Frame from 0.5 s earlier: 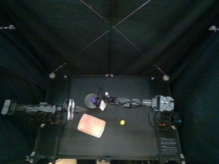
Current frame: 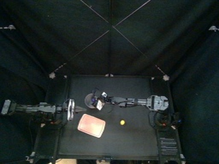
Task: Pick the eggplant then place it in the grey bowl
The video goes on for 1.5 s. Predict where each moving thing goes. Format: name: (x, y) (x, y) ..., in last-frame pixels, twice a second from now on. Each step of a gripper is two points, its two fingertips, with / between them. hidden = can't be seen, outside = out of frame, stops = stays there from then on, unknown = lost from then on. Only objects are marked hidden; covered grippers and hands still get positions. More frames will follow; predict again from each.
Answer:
right gripper: (91, 104)/(94, 99) (99, 104)/(100, 96) (114, 114)/(113, 106) (125, 117)/(124, 109)

